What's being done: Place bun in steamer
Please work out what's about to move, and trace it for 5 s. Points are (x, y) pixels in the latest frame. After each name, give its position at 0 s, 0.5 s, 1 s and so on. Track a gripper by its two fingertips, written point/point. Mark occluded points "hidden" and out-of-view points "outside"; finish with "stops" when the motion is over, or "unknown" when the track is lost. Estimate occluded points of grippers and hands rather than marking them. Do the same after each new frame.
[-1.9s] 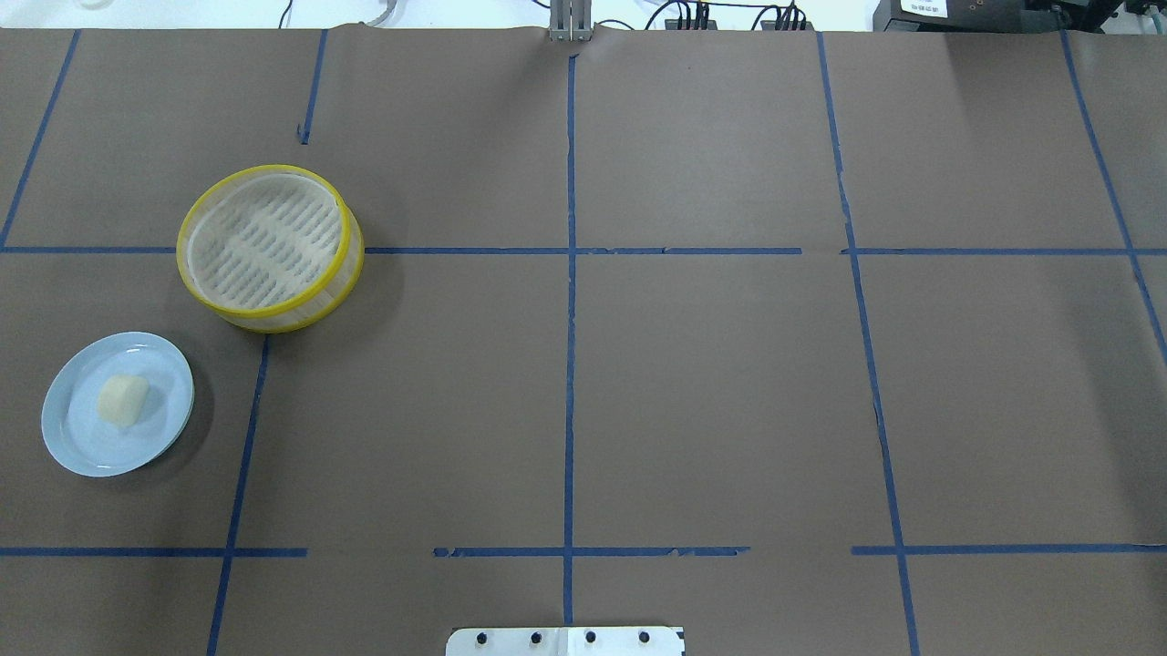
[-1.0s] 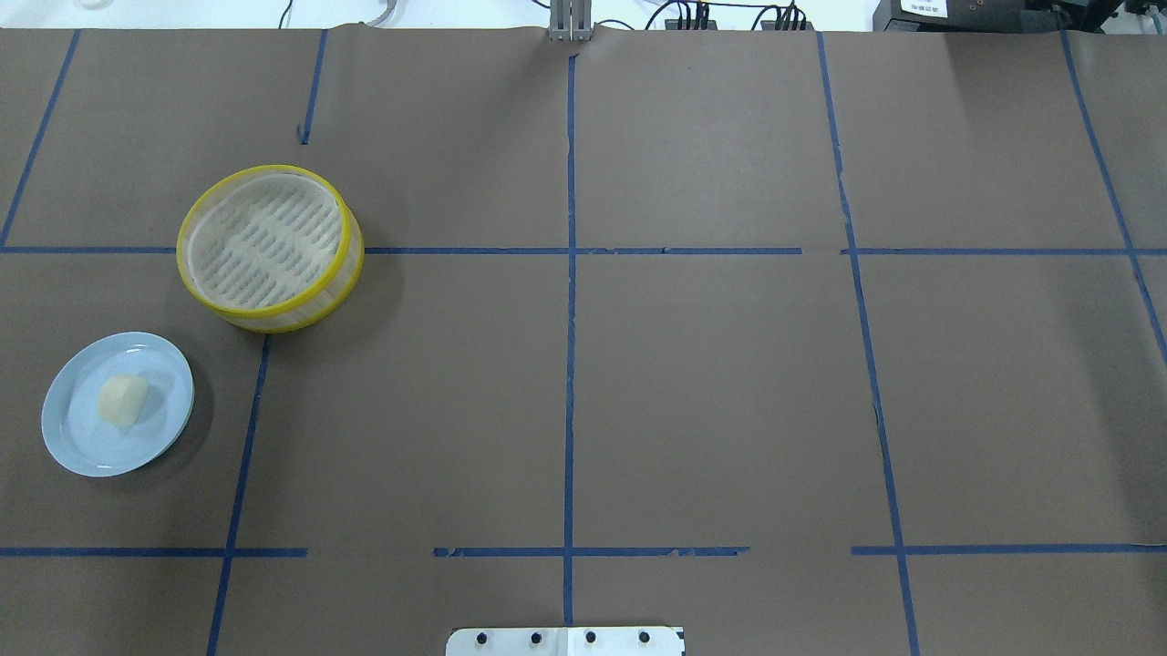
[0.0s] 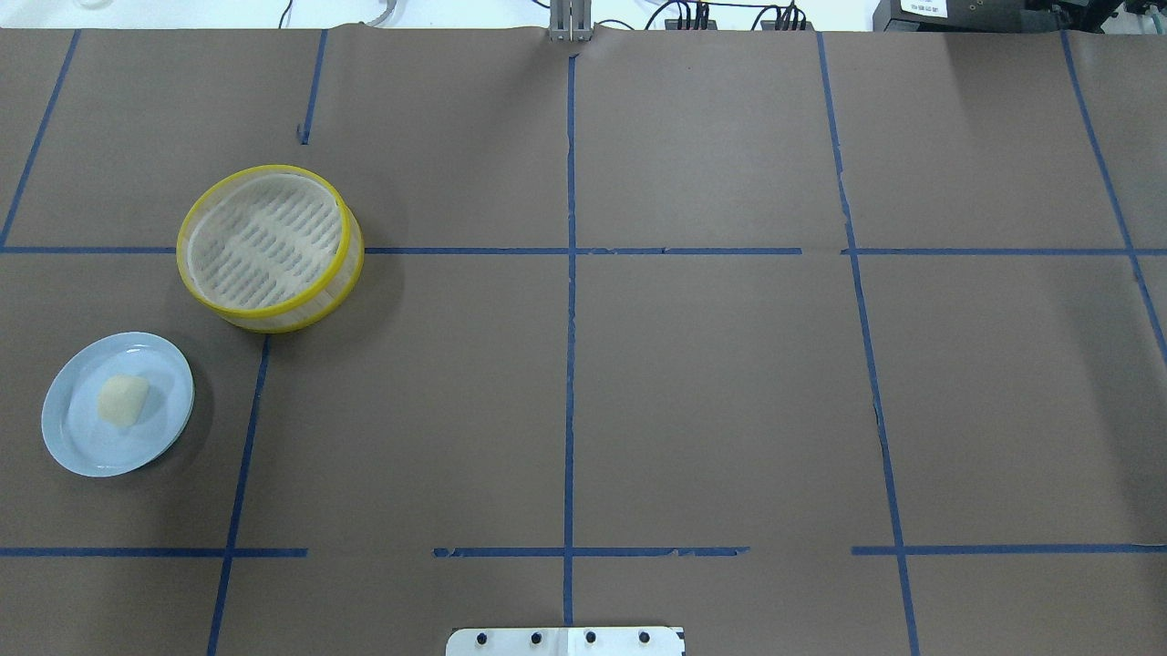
white bun: (122, 401) (122, 401) (122, 401) (122, 401) (122, 401) (123, 402) (123, 402) (140, 381) (184, 322) (227, 263) (259, 227)
robot's left gripper: outside outside/(63, 313) (66, 358)/(134, 362) (93, 384)/(159, 388) (107, 387)/(164, 392) (116, 391)/(152, 394) (115, 394)/(146, 396) (126, 383)/(148, 385) (126, 290)/(143, 290) (211, 212)/(228, 210) (265, 228)/(282, 225)

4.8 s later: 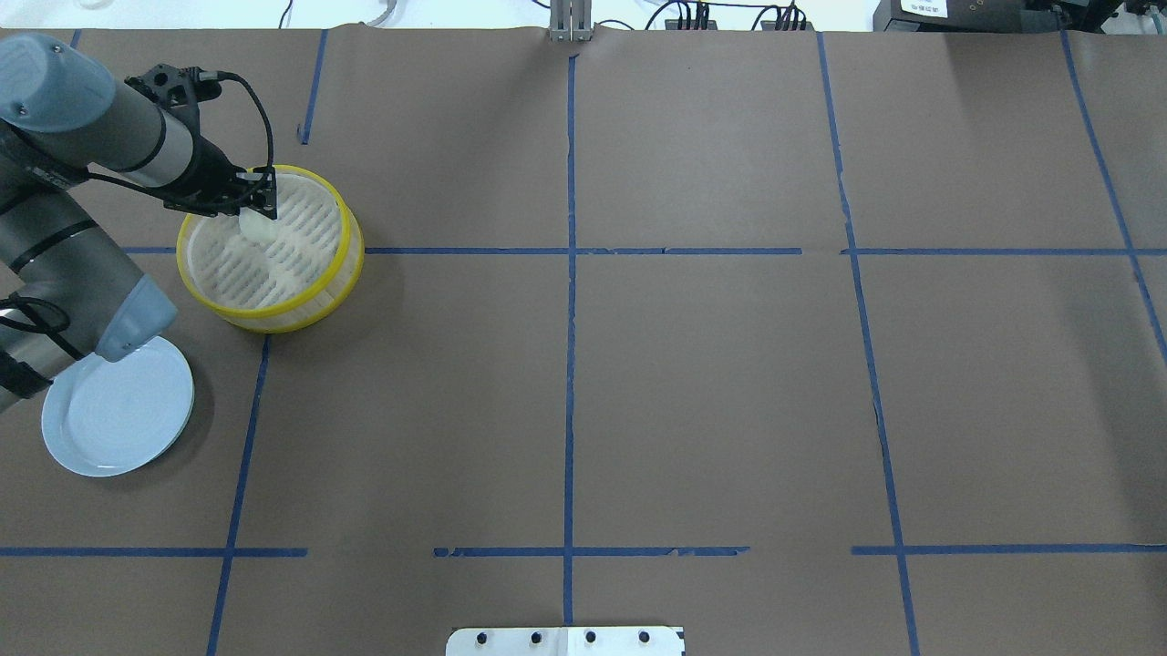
white bun: (257, 222) (262, 237) (266, 251) stops
robot's left gripper: (254, 215)/(272, 213) (267, 240)/(287, 238) (261, 247)/(281, 244) (259, 250)/(280, 246) (251, 250)/(286, 245) (217, 241)/(284, 235) (51, 210)/(124, 220) outside outside outside outside

